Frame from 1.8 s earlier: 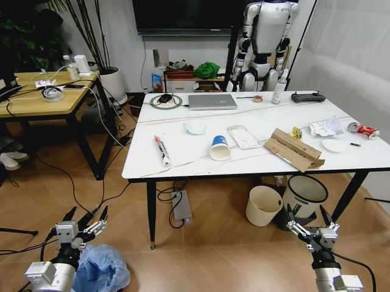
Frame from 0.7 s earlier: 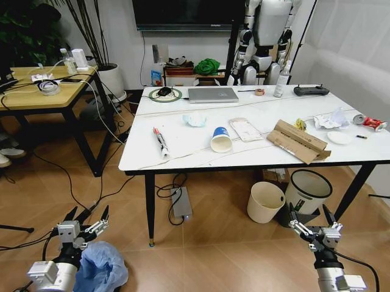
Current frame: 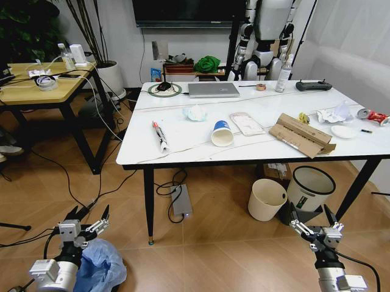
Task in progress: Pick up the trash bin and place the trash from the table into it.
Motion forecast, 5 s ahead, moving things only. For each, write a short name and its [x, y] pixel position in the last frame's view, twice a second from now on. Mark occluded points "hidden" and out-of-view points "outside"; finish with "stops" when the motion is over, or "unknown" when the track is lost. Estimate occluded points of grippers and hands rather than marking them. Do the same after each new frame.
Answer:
trash bin with blue liner: [96, 268] [94, 267] [93, 266] [91, 266] [89, 265] [87, 264] [85, 263] [82, 262] [79, 261] stops
blue paper cup: [222, 134] [223, 130] [224, 126] [225, 121] [225, 116] [226, 110] [227, 105] [228, 100] [229, 95] stops
long red and white wrapper: [161, 137] [160, 132] [160, 128] [159, 123] [158, 118] [157, 113] [156, 109] [156, 103] [154, 98] stops
robot's left gripper: [91, 212] [91, 211] [93, 212] [93, 213] [93, 213] [93, 213] [94, 214] [94, 215] [85, 222] [52, 256] [27, 262]
robot's right gripper: [310, 210] [310, 210] [311, 211] [311, 211] [310, 211] [310, 212] [310, 212] [310, 212] [305, 212] [295, 212] [295, 210]

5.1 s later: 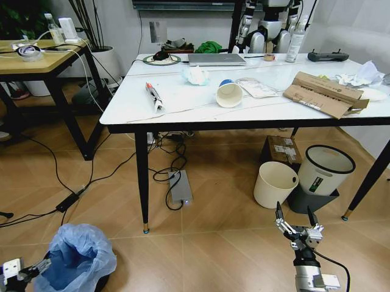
trash bin with blue liner: [77, 260] [77, 260] [77, 260] [77, 260] [78, 259] [124, 245] [151, 242] [157, 240] stops
blue paper cup: [229, 94] [229, 94] [229, 94] [229, 94] [229, 94] [229, 94] [229, 94] [228, 99] [227, 105] [226, 111] [225, 116]
long red and white wrapper: [154, 97] [154, 97] [154, 97] [154, 97] [154, 97] [154, 97] [154, 97] [155, 102] [156, 108] [157, 114] [158, 119]
robot's left gripper: [32, 260] [42, 268] [41, 270] [42, 272] [45, 271] [96, 239] [121, 232] [127, 231] stops

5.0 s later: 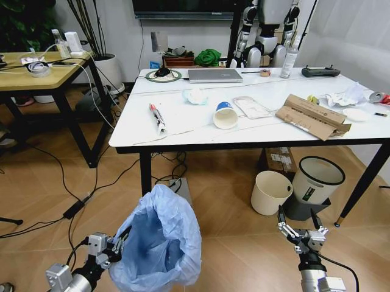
trash bin with blue liner: [156, 240] [155, 240] [156, 240] [156, 240] [156, 240] [155, 239] [156, 239] [156, 239] [155, 240] [152, 239] [148, 238]
blue paper cup: [225, 116] [224, 121] [224, 125] [223, 130] [222, 134] [222, 138] [221, 142] [221, 146] [220, 150] [219, 153] [219, 154]
long red and white wrapper: [158, 119] [158, 124] [159, 128] [160, 132] [160, 137] [161, 141] [162, 145] [163, 149] [163, 153] [163, 156] [163, 156]
robot's left gripper: [125, 232] [125, 231] [125, 231] [126, 231] [126, 231] [125, 231] [126, 230] [125, 229] [125, 231] [121, 230] [118, 227]
robot's right gripper: [297, 213] [297, 213] [297, 213] [284, 211] [283, 210] [284, 211] [287, 212] [286, 212] [285, 211] [288, 205] [278, 200]

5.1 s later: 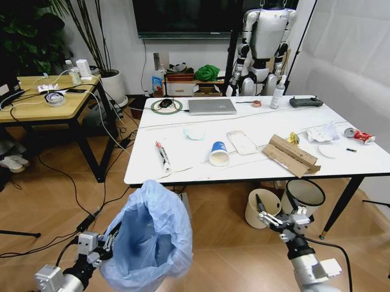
trash bin with blue liner: [147, 238] [134, 245] [137, 242] [139, 242] [139, 242] [139, 241] [140, 240] [143, 240] [145, 240] stops
blue paper cup: [219, 154] [219, 154] [219, 154] [219, 154] [219, 154] [220, 153] [221, 154] [183, 172] [137, 223] [145, 237] [145, 249]
robot's left gripper: [117, 227] [105, 237] [100, 238] [102, 243] [102, 243] [101, 242] [102, 240] [107, 240] [107, 240] [109, 239] [110, 238]
robot's right gripper: [277, 200] [260, 183] [244, 170] [234, 162] [227, 160] [227, 153] [231, 154] [197, 165] [152, 218] [157, 219] [163, 210]

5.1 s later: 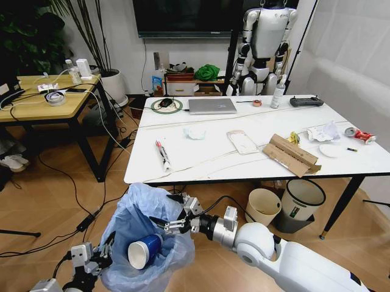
trash bin with blue liner: [147, 240] [148, 240] [148, 242] [145, 242] [139, 241] [138, 240] [138, 240] [139, 240] [139, 239] [141, 239] [143, 237]
blue paper cup: [145, 251] [146, 254] [145, 256] [142, 256] [137, 255] [136, 254] [136, 254] [137, 253] [138, 252] [140, 249] [142, 248]
long red and white wrapper: [163, 156] [163, 156] [163, 156] [163, 156] [163, 156] [163, 156] [164, 156] [162, 155] [152, 163] [135, 182] [146, 209]
robot's left gripper: [110, 238] [111, 240] [111, 241] [107, 242] [99, 242] [99, 241] [100, 241] [99, 240] [101, 241] [102, 237] [105, 234]
robot's right gripper: [164, 208] [173, 196] [178, 181] [165, 158] [161, 159] [168, 160] [169, 161] [168, 164] [167, 151] [161, 168] [179, 226]

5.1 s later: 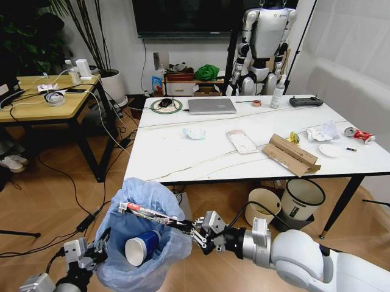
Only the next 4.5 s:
trash bin with blue liner: [143, 236] [144, 236] [145, 237] [139, 244] [135, 247] [134, 246] [132, 244] [131, 242] stops
blue paper cup: [143, 248] [143, 248] [144, 248] [137, 257] [133, 262] [131, 260] [129, 257] [127, 255] stops
long red and white wrapper: [149, 215] [154, 222] [158, 230] [151, 236] [147, 242] [146, 245] [146, 248] stops
robot's left gripper: [106, 234] [108, 234] [108, 234] [106, 245] [101, 253] [100, 249] [99, 244] [93, 244] stops
robot's right gripper: [181, 226] [186, 223] [190, 220] [193, 213] [204, 206] [218, 164] [220, 135] [203, 135] [198, 129] [195, 130]

